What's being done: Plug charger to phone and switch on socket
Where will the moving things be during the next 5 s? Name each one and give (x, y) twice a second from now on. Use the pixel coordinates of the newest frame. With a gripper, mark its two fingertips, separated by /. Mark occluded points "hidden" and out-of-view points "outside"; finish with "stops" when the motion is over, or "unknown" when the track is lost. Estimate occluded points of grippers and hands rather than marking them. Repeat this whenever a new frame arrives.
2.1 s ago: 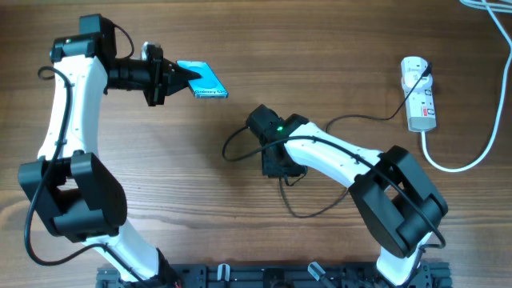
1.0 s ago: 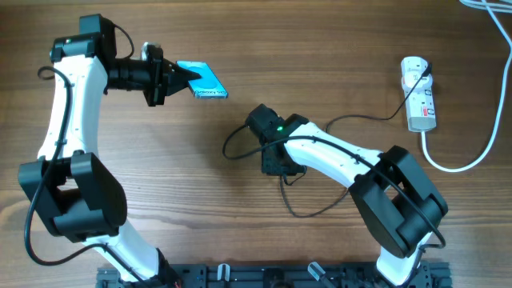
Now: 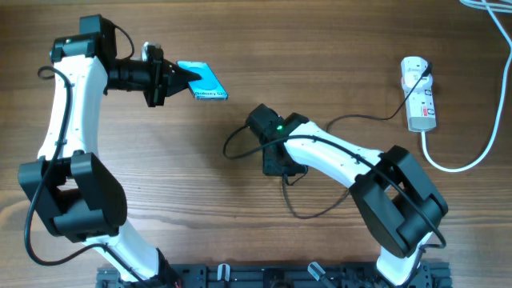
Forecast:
blue-screen smartphone: (203, 81) (206, 63) (233, 70) (255, 76) (267, 81) (272, 84) stops
black charger cable plug: hidden (269, 154) (265, 150) (265, 143) (268, 136) (269, 132) (268, 131) (268, 128) stops
robot's left gripper: (199, 80)/(199, 79) (204, 62)/(204, 62) (238, 71)/(239, 70) (258, 76)/(258, 76) (269, 83)/(269, 83) stops
robot's right gripper: (284, 170)/(284, 170) (272, 164)/(272, 164) (269, 163)/(269, 163) (266, 158)/(266, 158) (267, 149)/(267, 149) (268, 143)/(269, 143) (268, 143)/(268, 143) (268, 141)/(268, 141) stops

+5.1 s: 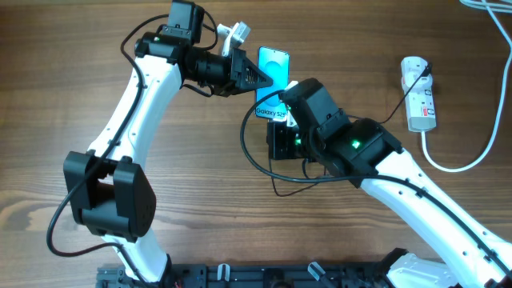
blue-screen smartphone: (272, 83) (271, 83) (271, 83) (270, 83) (266, 85) (258, 93) (261, 107) (258, 118) (256, 119) stops
black charger cable plug: (270, 126) (269, 126) (268, 125) (268, 125) (264, 127) (257, 134) (258, 144) (257, 152) (254, 153) stops
robot's left gripper: (270, 83)/(270, 83) (269, 82)/(269, 82) (269, 82)/(269, 82) (266, 80)/(266, 80) (267, 84)/(267, 84) (256, 94)/(256, 94) (260, 109)/(260, 109) (257, 120)/(257, 120) (256, 120)/(256, 120) (253, 120)/(254, 120) (251, 120)/(254, 120)
robot's right gripper: (270, 138)/(270, 138) (269, 137)/(269, 137) (268, 135)/(269, 135) (266, 131)/(267, 131) (260, 128)/(282, 128) (254, 149)/(292, 149) (251, 154)/(288, 154) stops

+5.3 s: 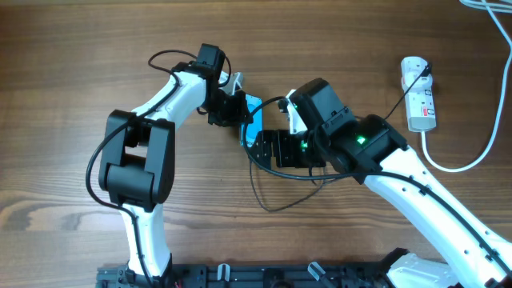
robot's left gripper: (247, 123)/(252, 122) (240, 128)/(251, 126) (235, 129)/(254, 126) (210, 130)/(242, 121) (161, 96)/(200, 79) stops
robot's right gripper: (251, 154)/(289, 154) (252, 155)/(289, 155) (257, 158)/(295, 158) (280, 153)/(321, 153) (418, 73)/(460, 100) (471, 78)/(504, 109) (456, 83)/(488, 109) (441, 86)/(473, 109) (440, 86)/(470, 109) (432, 93)/(462, 116) (430, 91)/(459, 114)

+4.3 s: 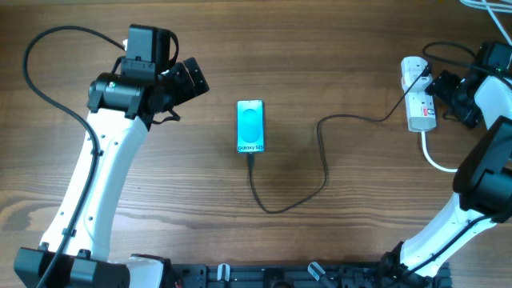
robot's right gripper: (433, 93)/(463, 115) (432, 92)/(461, 115) (430, 91)/(459, 114) (432, 91)/(462, 114) (432, 92)/(461, 115) (430, 92)/(458, 114) (427, 94)/(456, 117) (447, 94)/(477, 123) (412, 76)/(451, 100) (385, 107)/(429, 123) (387, 133)/(432, 148)

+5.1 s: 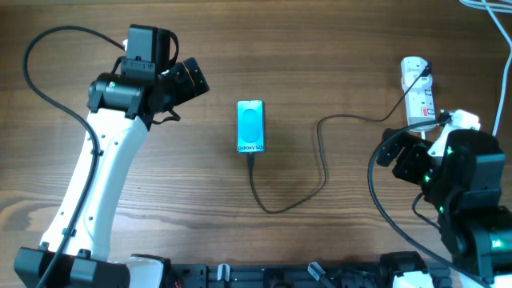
robot's left gripper: (159, 97)/(199, 79) (159, 97)/(199, 79) (159, 97)/(199, 79) (159, 97)/(199, 79) (159, 97)/(199, 79) (159, 97)/(199, 79) (159, 97)/(199, 79) (159, 97)/(199, 79) (159, 97)/(199, 79) (158, 97)/(197, 79) (147, 113)/(189, 97)
robot's right gripper: (386, 132)/(431, 148) (380, 132)/(424, 147) (367, 135)/(412, 132) (355, 148)/(398, 137) (353, 151)/(396, 139) (357, 152)/(400, 144) (362, 150)/(406, 144) stops

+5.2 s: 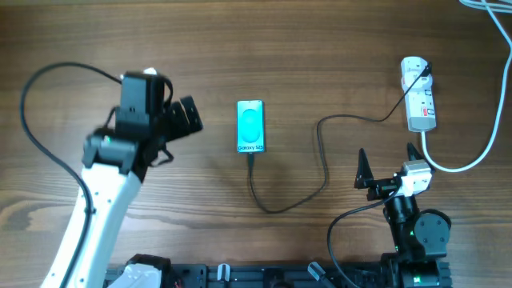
robot's left gripper: (154, 124)/(195, 113) (154, 148)/(196, 147) (150, 161)/(190, 161) (152, 160)/(192, 164) (153, 150)/(194, 158) (146, 146)/(188, 152) (142, 152)/(182, 153) (131, 153)/(174, 152) stops

